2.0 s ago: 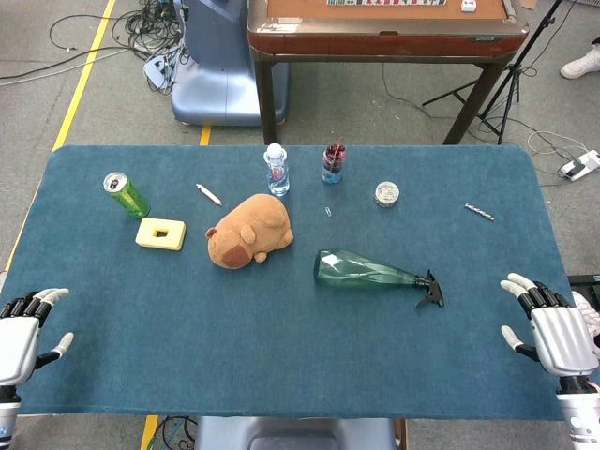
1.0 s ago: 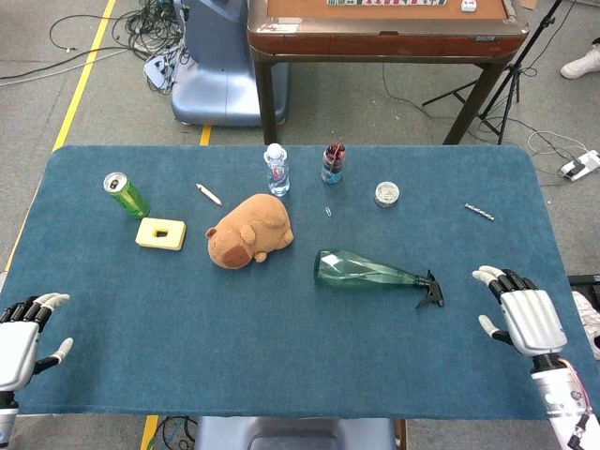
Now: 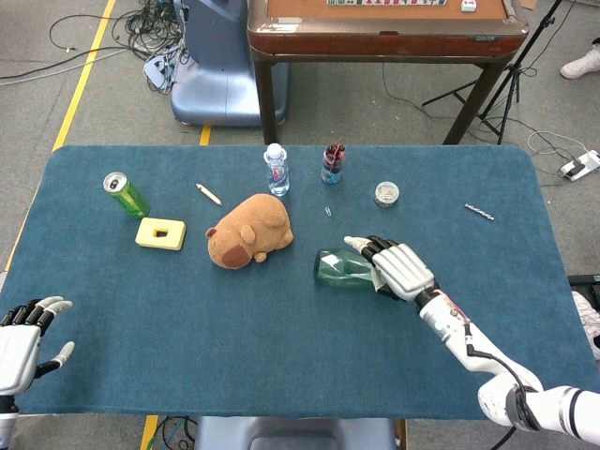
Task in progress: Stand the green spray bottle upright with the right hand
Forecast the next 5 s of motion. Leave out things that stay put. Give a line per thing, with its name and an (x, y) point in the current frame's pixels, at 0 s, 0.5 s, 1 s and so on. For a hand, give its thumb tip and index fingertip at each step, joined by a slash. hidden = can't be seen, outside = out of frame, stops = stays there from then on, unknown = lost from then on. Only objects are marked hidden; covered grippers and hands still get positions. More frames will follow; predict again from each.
green spray bottle: (369, 274) (369, 274) (372, 274) (377, 290) (371, 286) (373, 291) (379, 295) (383, 303) (383, 303) (383, 303) (373, 299)
left robot hand: (72, 343)/(72, 304) (75, 344)/(75, 306) (74, 343)/(74, 307) (75, 345)/(75, 308) (76, 345)/(77, 310) (75, 346)/(76, 311) (76, 347)/(77, 312) stops
right robot hand: (372, 270)/(345, 239) (351, 254)/(326, 227) (334, 265)/(307, 241) (338, 306)/(306, 285) (345, 294)/(311, 273) (328, 283)/(300, 269) (335, 306)/(306, 292) (356, 319)/(329, 291) (403, 292)/(380, 245) (416, 293)/(390, 245) (403, 287)/(377, 239)

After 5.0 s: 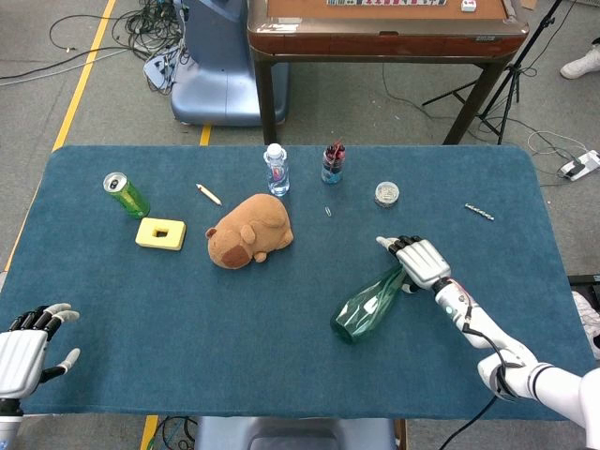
green spray bottle: (373, 299) (362, 295) (352, 292) (352, 292) (352, 292) (359, 282) (373, 258) (373, 263) (373, 263) (368, 267) (365, 294)
right robot hand: (403, 287)/(377, 239) (372, 267)/(348, 220) (341, 263)/(320, 216) (326, 279)/(301, 247) (336, 344)/(311, 329) (370, 343)/(345, 332) (394, 313)/(371, 299) (380, 291)/(358, 268) (363, 261)/(342, 234) (347, 251)/(328, 235) (328, 271)/(305, 260)

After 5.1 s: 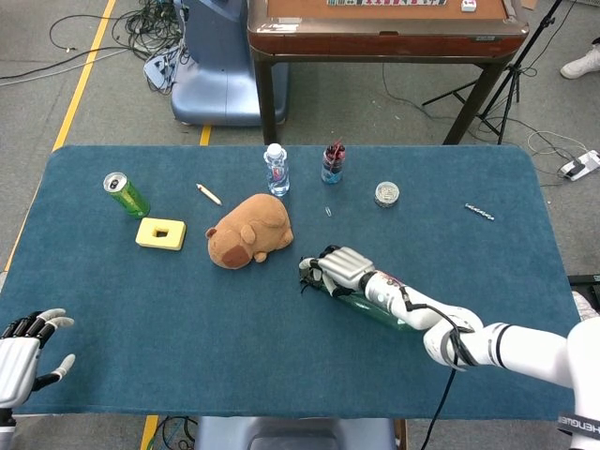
green spray bottle: (365, 300) (365, 300) (365, 300) (364, 298) (364, 292) (365, 290) (365, 290) (365, 290) (361, 284) (353, 275) (349, 274)
left robot hand: (73, 355)/(74, 322) (71, 357)/(71, 323) (71, 359)/(71, 325) (70, 360)/(70, 326) (68, 361)/(67, 327) (64, 363)/(62, 330) (60, 365)/(59, 332) (61, 367)/(59, 333) (61, 368)/(59, 335) (62, 367)/(61, 334) (65, 367)/(64, 333)
right robot hand: (323, 277)/(300, 266) (334, 311)/(303, 262) (370, 325)/(341, 272) (390, 315)/(366, 261) (387, 301)/(360, 248) (367, 312)/(328, 267) (352, 325)/(313, 290) (347, 322)/(320, 297) (344, 316)/(323, 297) (342, 302)/(324, 280) (343, 287)/(332, 261)

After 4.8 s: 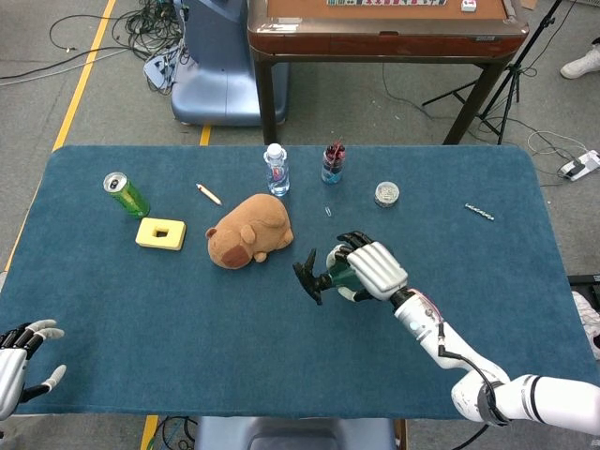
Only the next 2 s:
green spray bottle: (349, 275) (350, 273) (352, 273) (359, 270) (360, 270)
right robot hand: (339, 290)/(328, 263) (347, 283)/(338, 258) (353, 281)/(343, 255) (356, 289)/(349, 248) (364, 292)/(359, 242)

